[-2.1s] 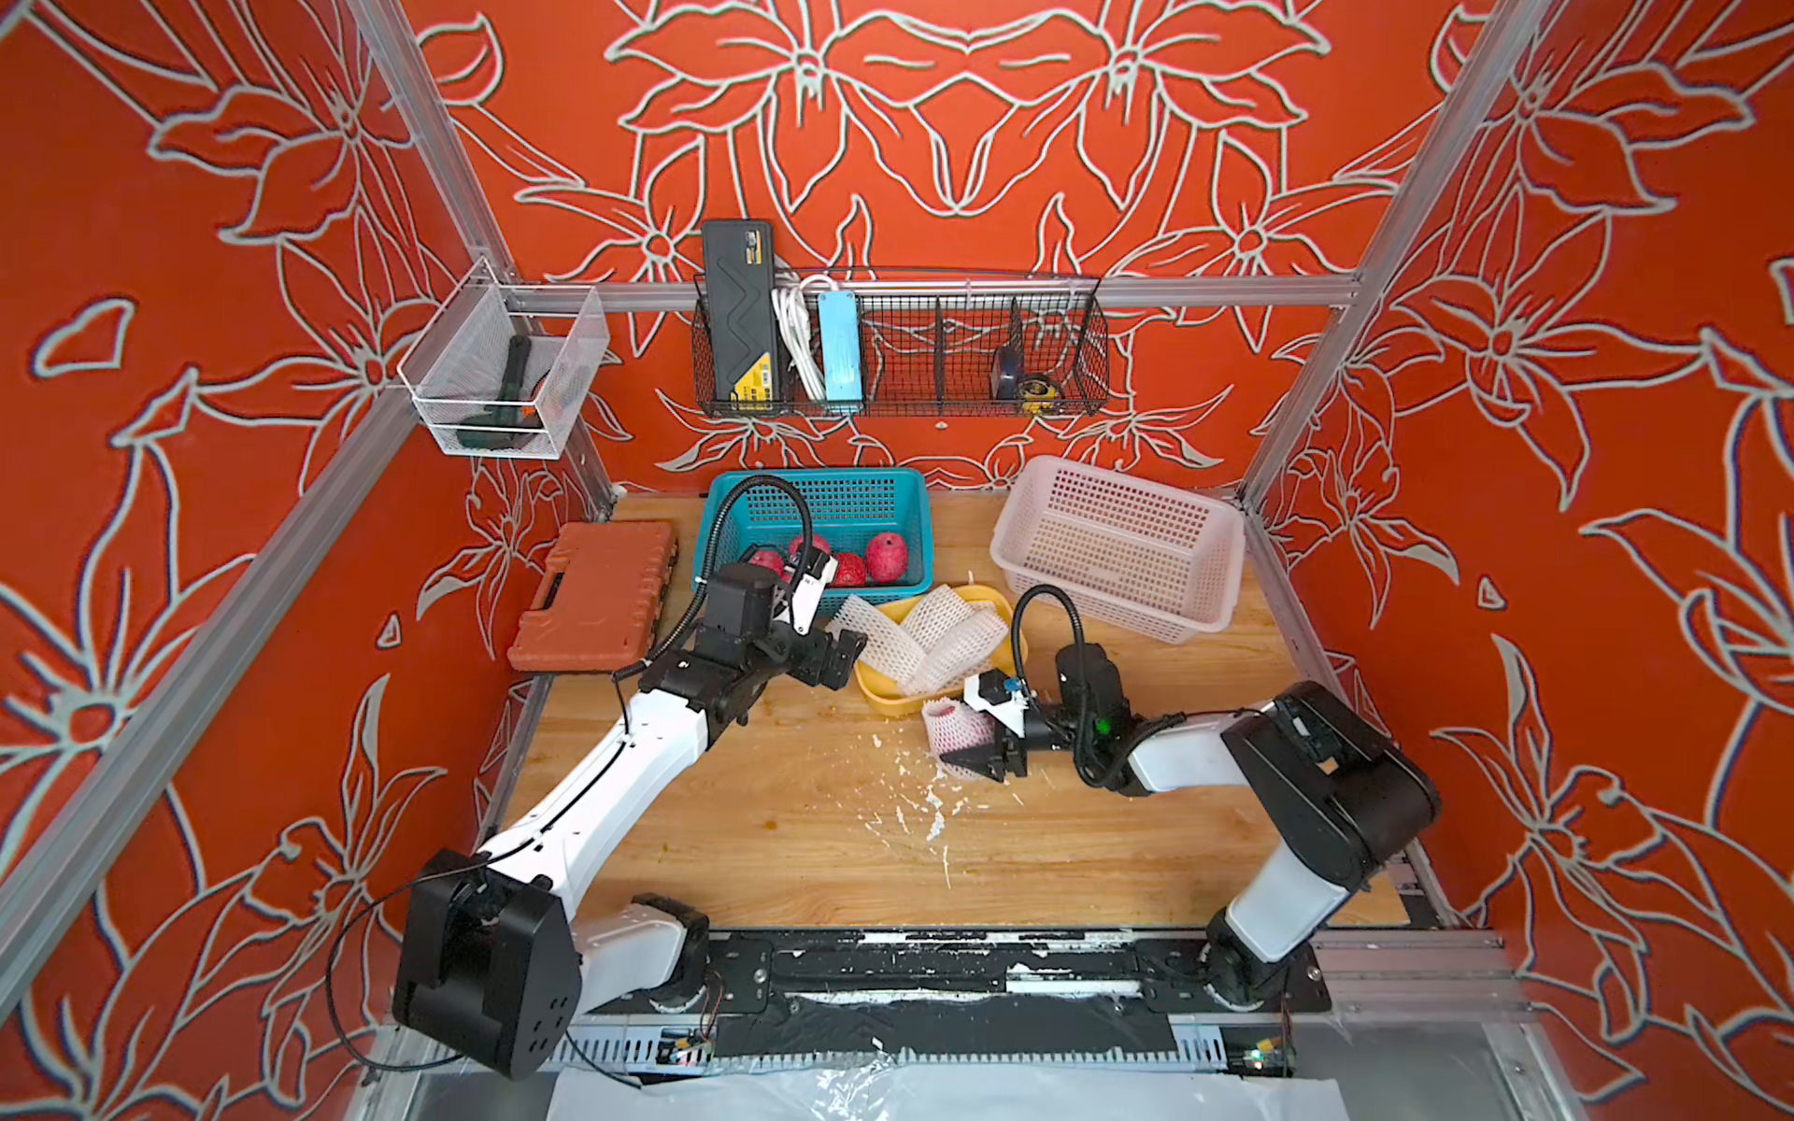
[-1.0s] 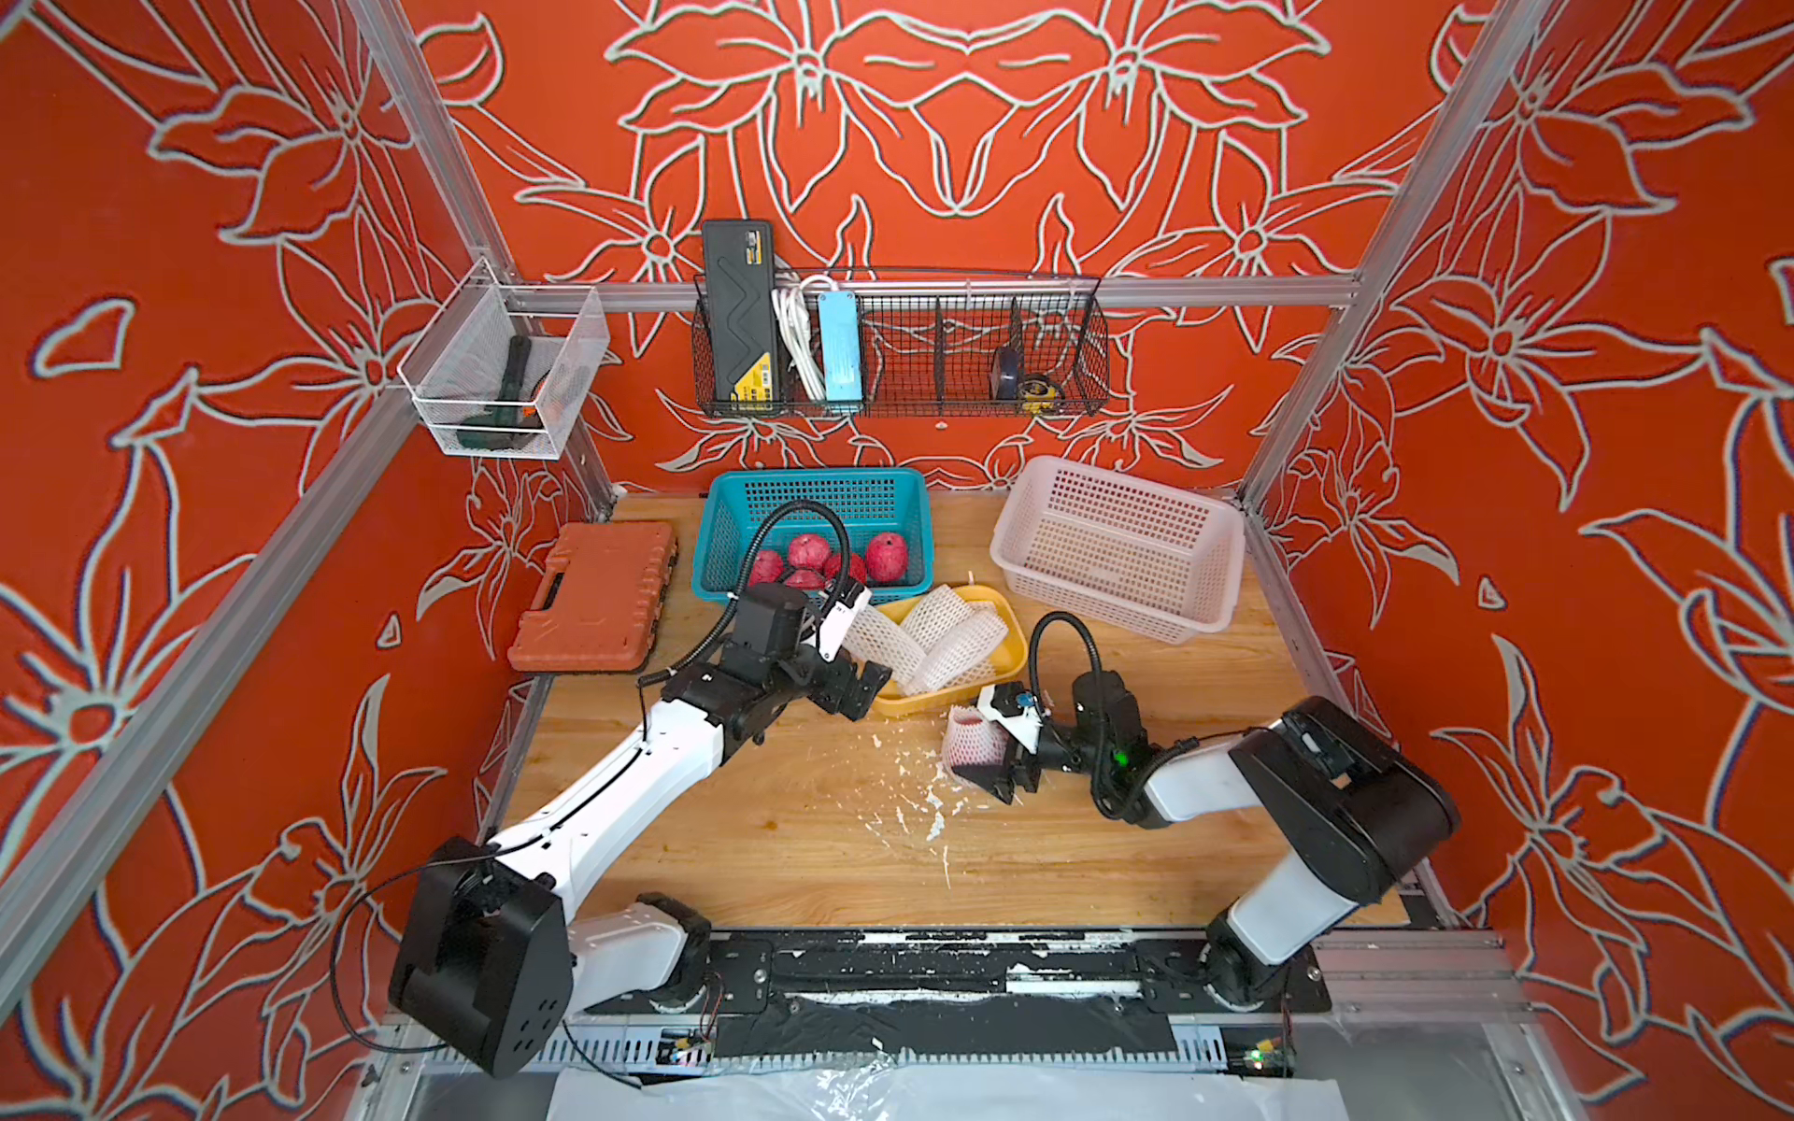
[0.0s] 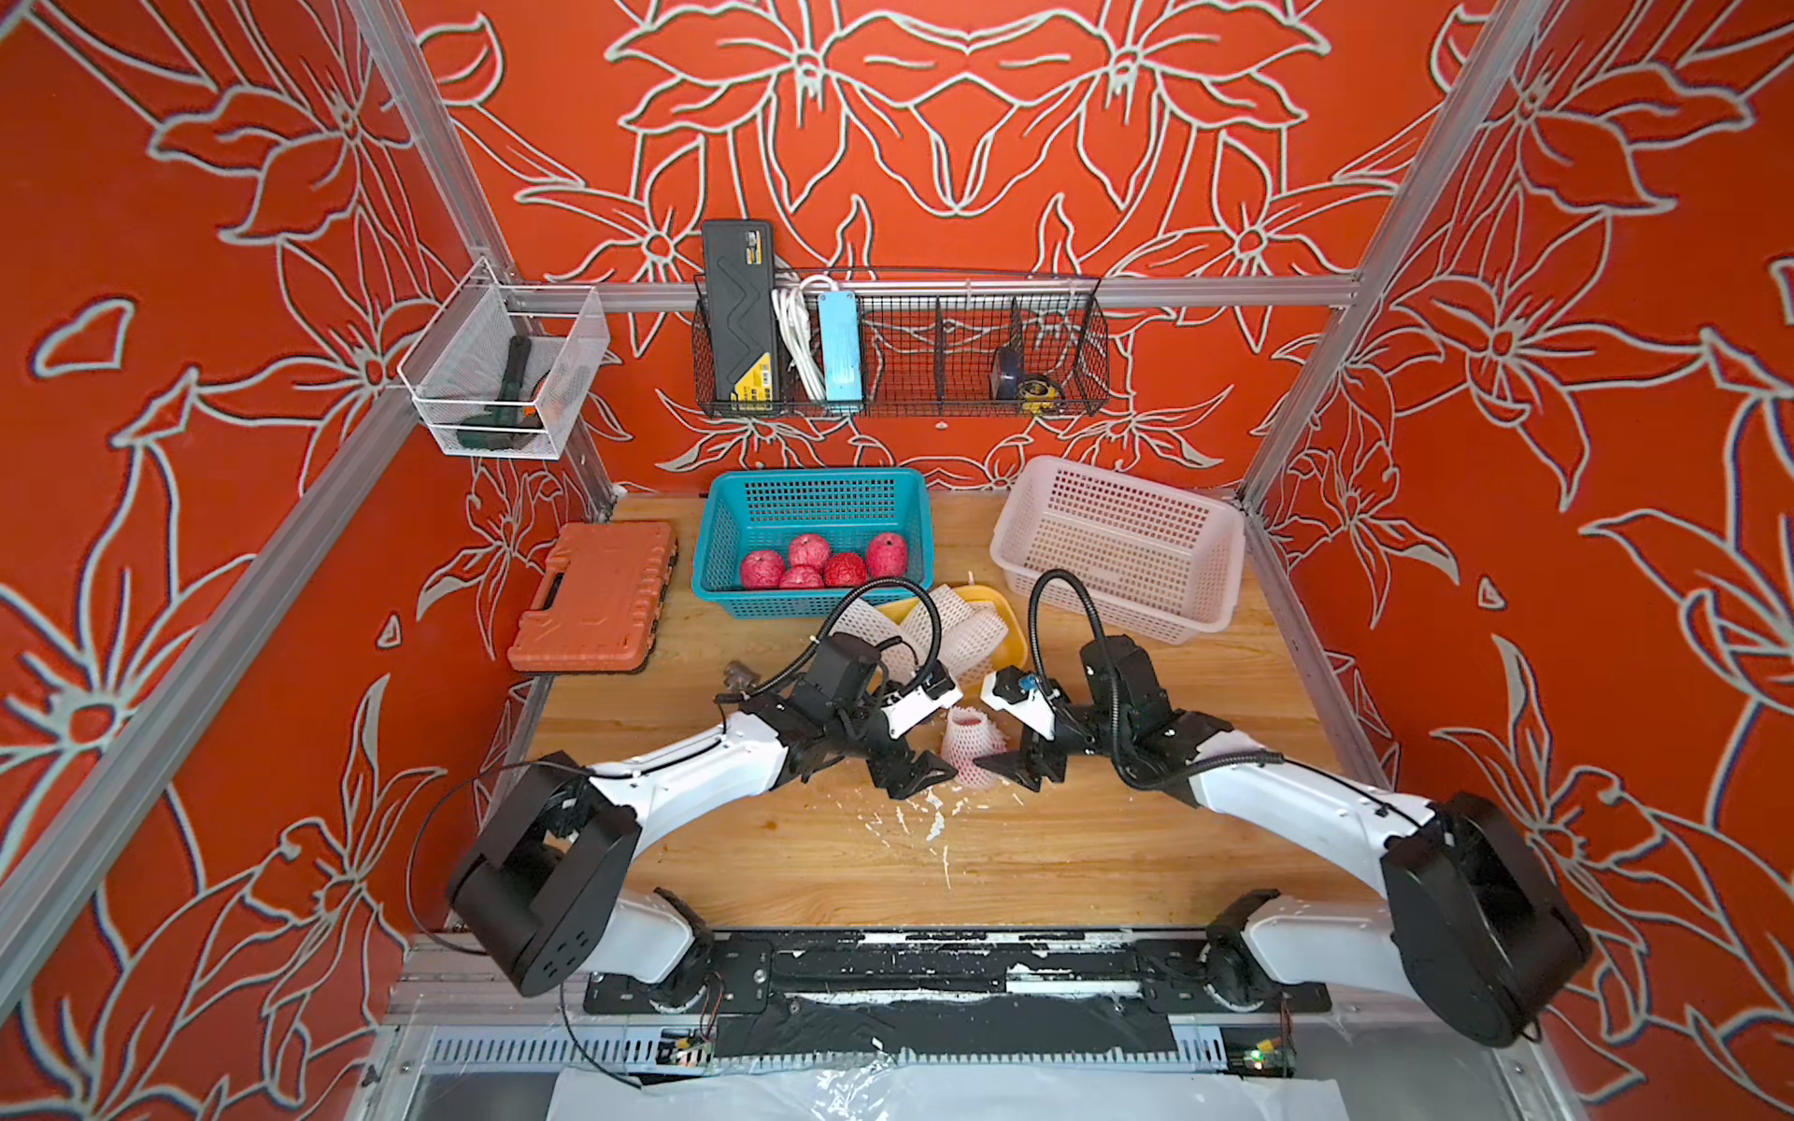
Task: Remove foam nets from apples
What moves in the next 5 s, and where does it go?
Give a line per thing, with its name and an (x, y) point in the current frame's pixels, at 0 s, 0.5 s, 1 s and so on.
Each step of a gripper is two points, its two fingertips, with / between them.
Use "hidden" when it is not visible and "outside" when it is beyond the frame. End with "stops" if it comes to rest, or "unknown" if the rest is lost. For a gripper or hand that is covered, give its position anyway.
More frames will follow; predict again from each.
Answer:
white foam net: (973, 743) (973, 745) (973, 749) (975, 751) (974, 742) (989, 707) (991, 632) (962, 609) (933, 645) stops
left gripper: (956, 771)/(945, 726) (964, 762)/(953, 723) (968, 748)/(959, 725) (970, 734)/(961, 722) (966, 724)/(958, 713) (966, 690)/(949, 664) (922, 643)/(894, 611) (861, 614)/(829, 584) (851, 624)/(820, 592) (858, 631)/(827, 598) (889, 663)/(862, 626)
right gripper: (975, 759)/(990, 720) (973, 743)/(984, 717) (973, 741)/(982, 721) (973, 734)/(983, 719) (980, 722)/(989, 710) (1001, 696)/(1009, 684) (997, 636)/(1005, 622) (960, 619)/(966, 602) (920, 663)/(922, 640) (922, 670)/(920, 633) (952, 646)/(962, 606)

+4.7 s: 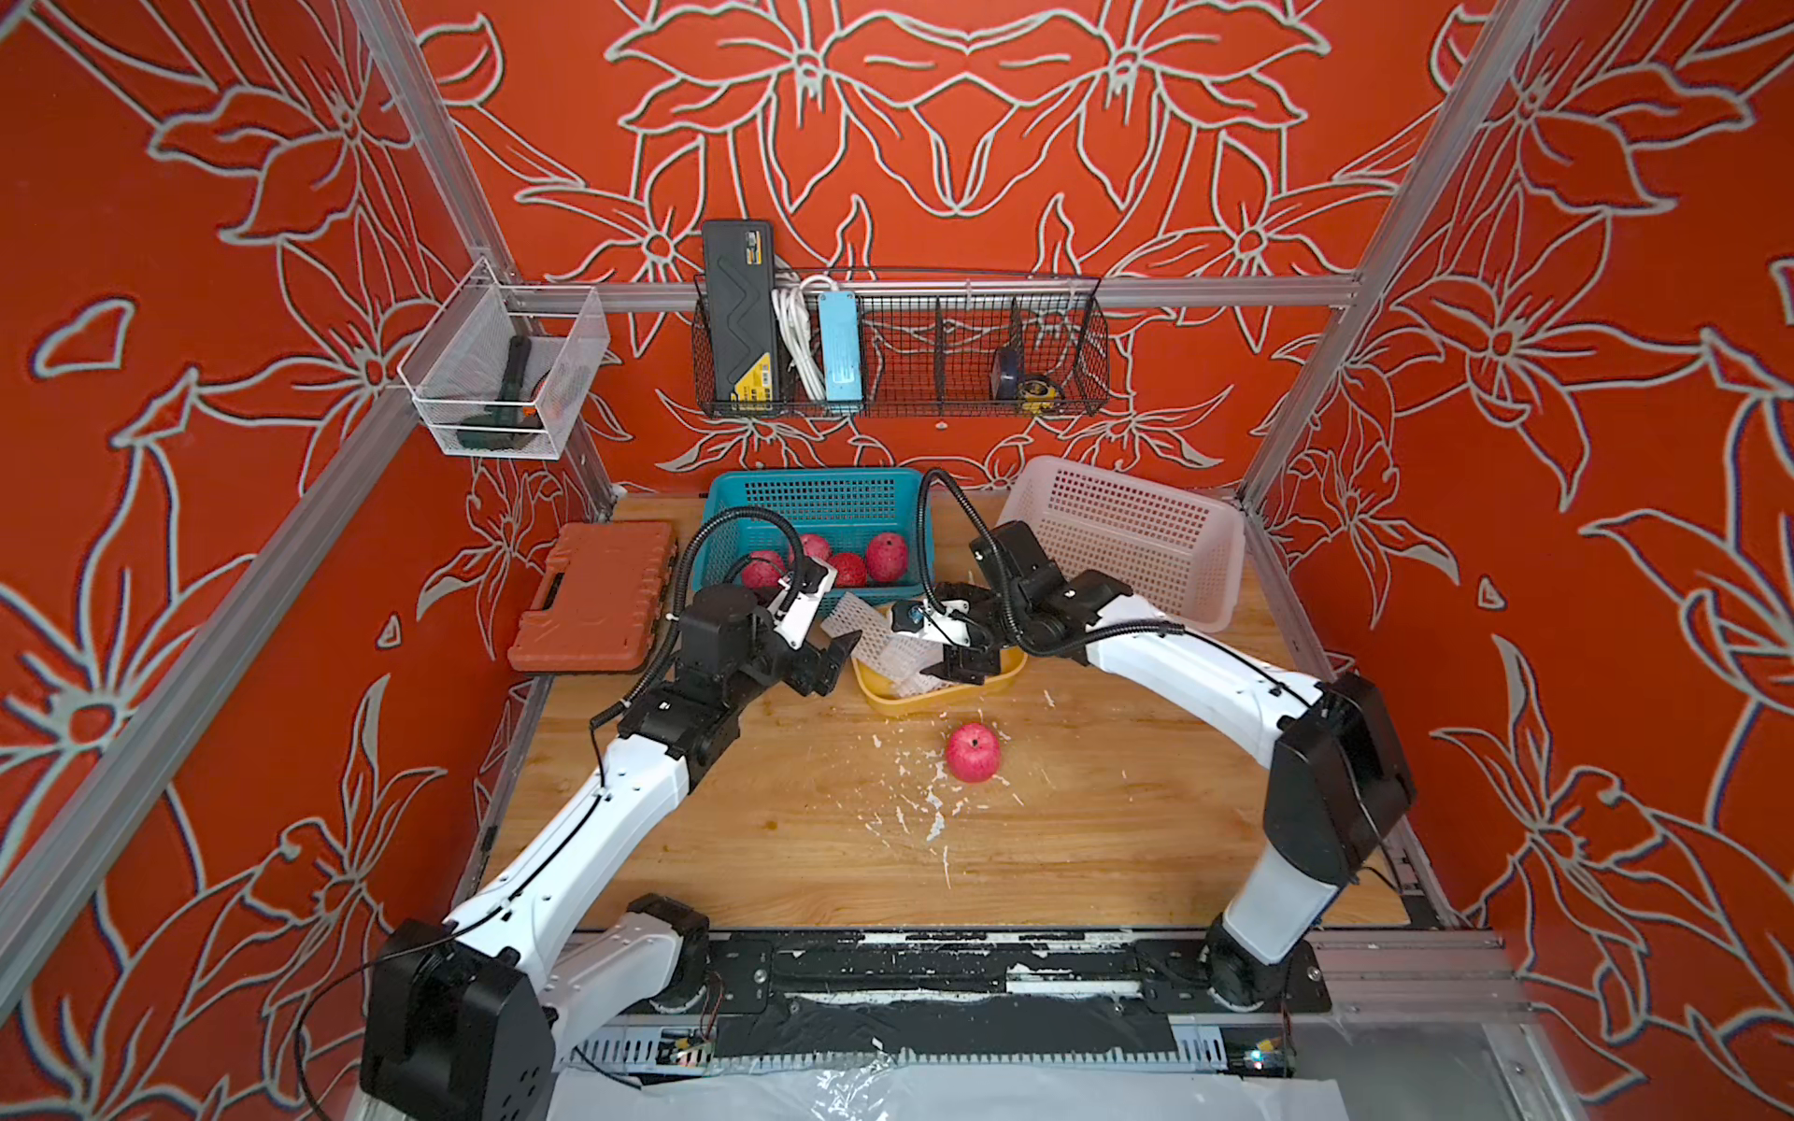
red apple: (973, 751) (973, 751) (973, 751) (973, 751) (973, 748) (974, 743) (912, 606) hidden hidden hidden hidden
left gripper: (861, 633)/(830, 600) (903, 678)/(877, 639) (956, 787)/(944, 744) (976, 795)/(975, 748) (1000, 771)/(990, 729) (999, 767)/(990, 725) (939, 618)/(915, 587) (847, 498)/(809, 482) (796, 490)/(754, 488) (786, 506)/(742, 506) (788, 516)/(741, 513)
right gripper: (922, 673)/(919, 631) (967, 633)/(984, 594) (1064, 617)/(1096, 587) (1075, 641)/(1108, 612) (1062, 655)/(1093, 622) (1061, 652)/(1095, 621) (1065, 644)/(1096, 614) (1049, 633)/(1080, 601) (1030, 624)/(1061, 589) stops

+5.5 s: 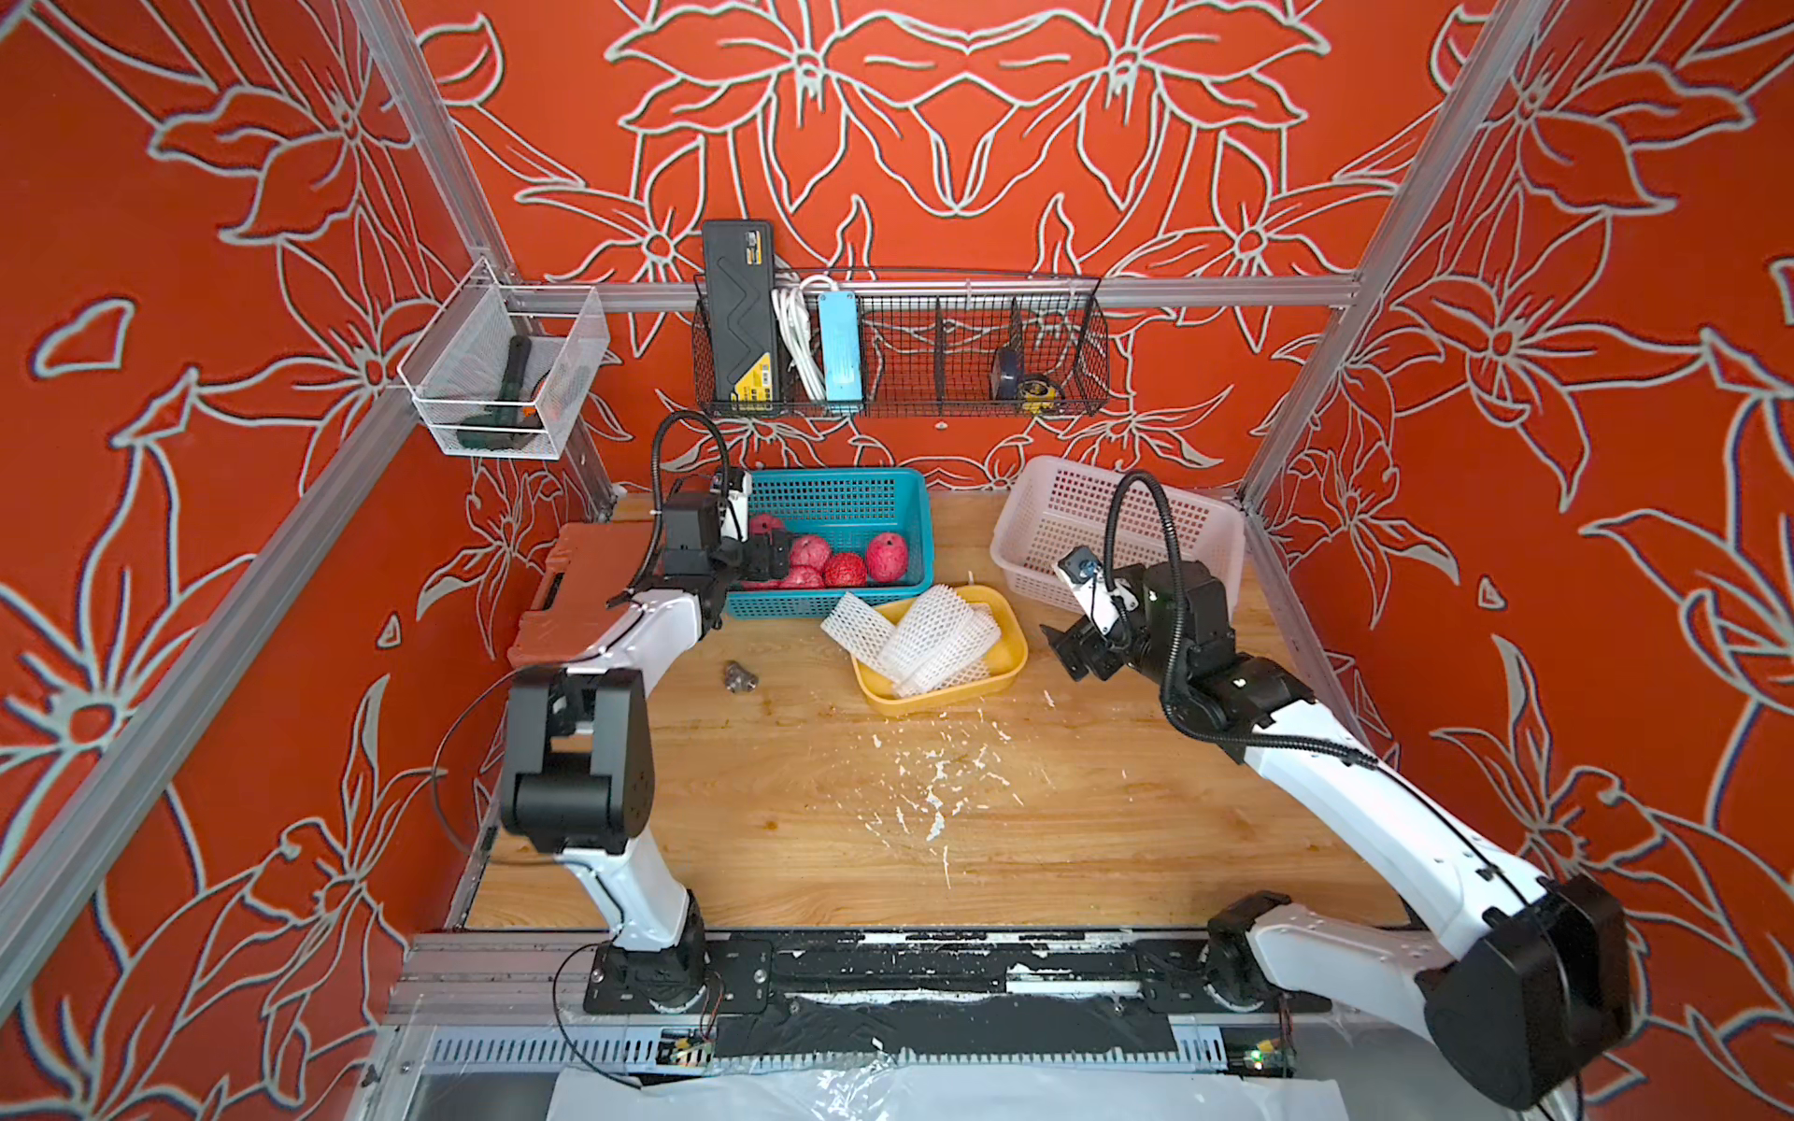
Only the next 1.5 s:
left gripper: (790, 535)/(743, 524) (772, 633)/(720, 628) (779, 672)/(729, 670) (779, 670)/(732, 667)
right gripper: (1043, 628)/(1076, 594) (1110, 644)/(1152, 628) (1135, 667)/(1180, 653) (1130, 661)/(1175, 650)

